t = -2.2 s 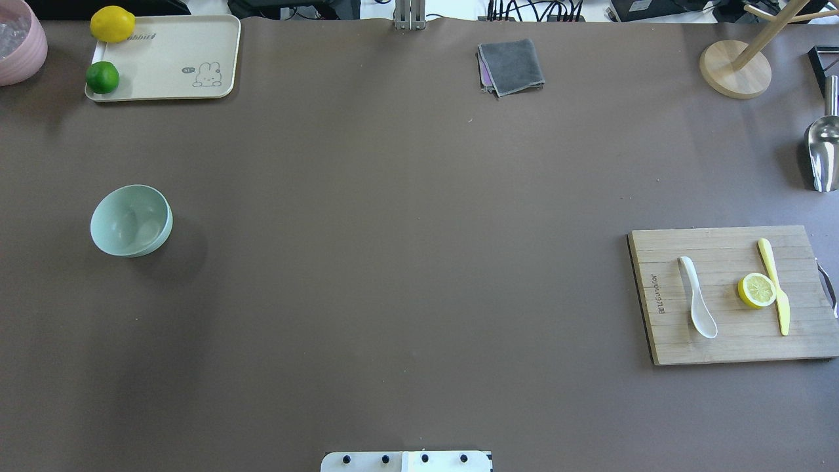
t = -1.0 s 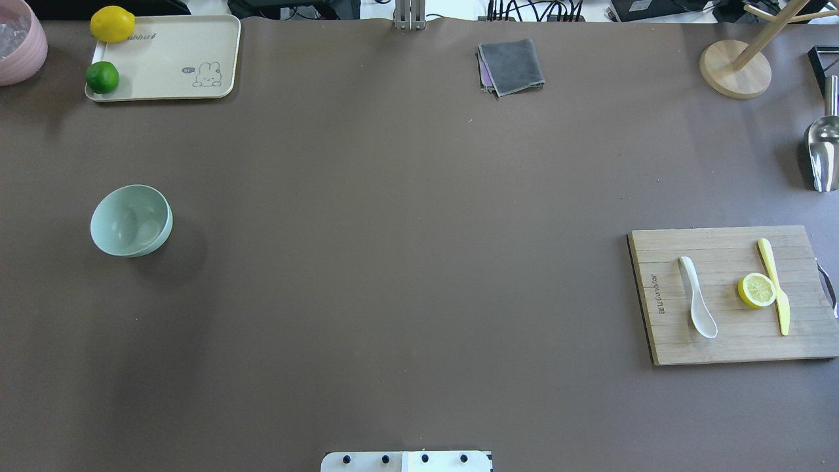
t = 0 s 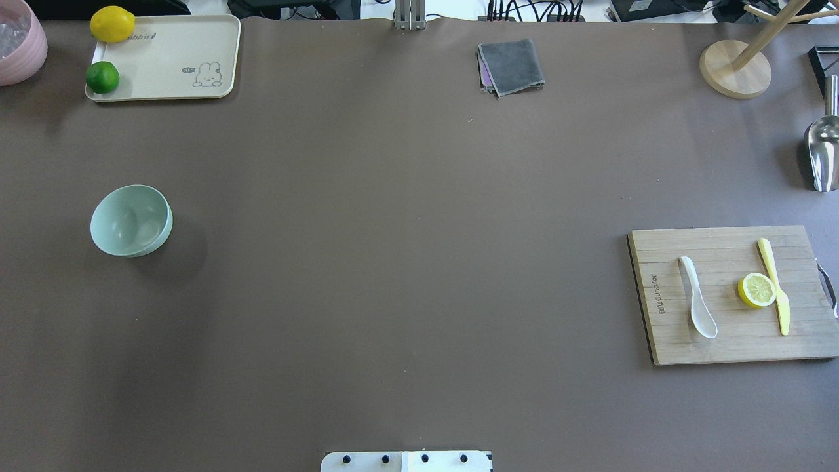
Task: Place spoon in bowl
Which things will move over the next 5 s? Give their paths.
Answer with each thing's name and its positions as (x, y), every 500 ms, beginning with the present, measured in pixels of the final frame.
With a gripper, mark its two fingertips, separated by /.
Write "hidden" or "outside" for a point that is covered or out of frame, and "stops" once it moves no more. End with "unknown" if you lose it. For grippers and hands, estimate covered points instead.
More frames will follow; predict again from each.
mint green bowl: (131, 220) (131, 220) (131, 220) (131, 220) (131, 220) (131, 220) (131, 220) (131, 220) (130, 222) (137, 217) (221, 172)
robot's left gripper: outside outside outside outside (19, 159)/(58, 174) (59, 163)/(98, 167) (78, 185)/(115, 190) (91, 209)/(126, 214) (106, 221)/(115, 222) (126, 211)/(128, 211) (204, 161)/(205, 160)
robot's right gripper: outside outside outside outside (837, 166)/outside (815, 168)/outside (799, 166)/outside (789, 165)/(830, 167) (789, 165)/(829, 168) (777, 168)/(817, 169) (710, 175)/(753, 175)

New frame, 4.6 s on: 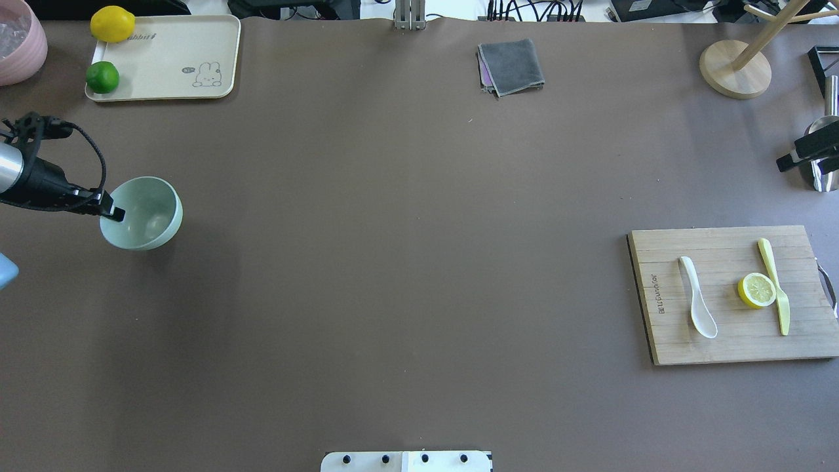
mint green bowl: (140, 214) (256, 155) (339, 167) (397, 198) (400, 204) stops
robot's left gripper: (145, 196)/(146, 196) (230, 161)/(232, 161) (326, 187)/(328, 187) (366, 211)/(368, 211) (369, 212)/(372, 211) (357, 212)/(386, 202) (343, 192)/(391, 178) (338, 182)/(387, 168) (333, 181)/(382, 168) (322, 183)/(370, 170) (319, 183)/(367, 172)
robot's right gripper: (762, 170)/(801, 170) (691, 181)/(736, 181) (686, 191)/(735, 197) (688, 202)/(736, 207) (684, 218)/(733, 223) (686, 237)/(735, 241) (678, 253)/(727, 258) (681, 265)/(731, 266) (675, 276)/(723, 275) (674, 285)/(708, 283) (686, 283)/(694, 282)

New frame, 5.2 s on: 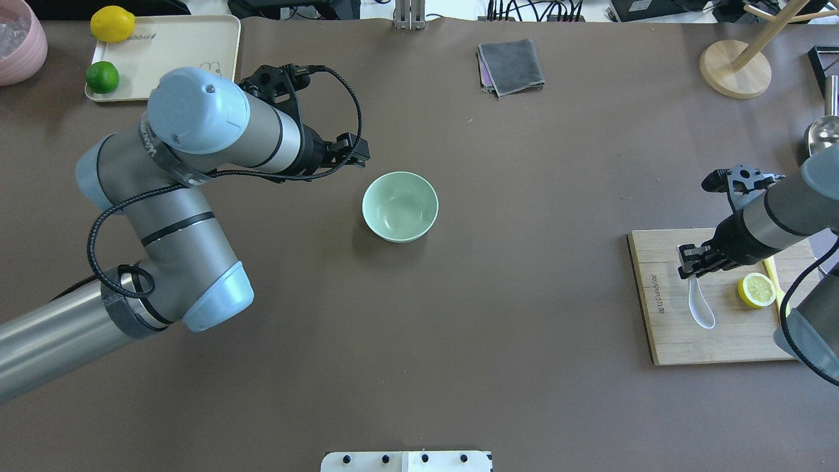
white soup spoon: (696, 290) (664, 255) (573, 213) (476, 171) (410, 178) (400, 195) stops
robot's left gripper: (311, 174)/(359, 162) (201, 126)/(252, 121) (78, 119)/(131, 122) (11, 148)/(66, 150) outside/(43, 155) outside/(41, 155) outside/(29, 159) outside outside outside outside
robot's right gripper: (683, 276)/(692, 276) (644, 234)/(653, 234) (564, 180)/(573, 180) (455, 154)/(465, 153) (403, 162)/(412, 162) (392, 175)/(405, 174) (387, 164)/(430, 161) (521, 100)/(567, 96) (730, 85)/(778, 72) outside outside

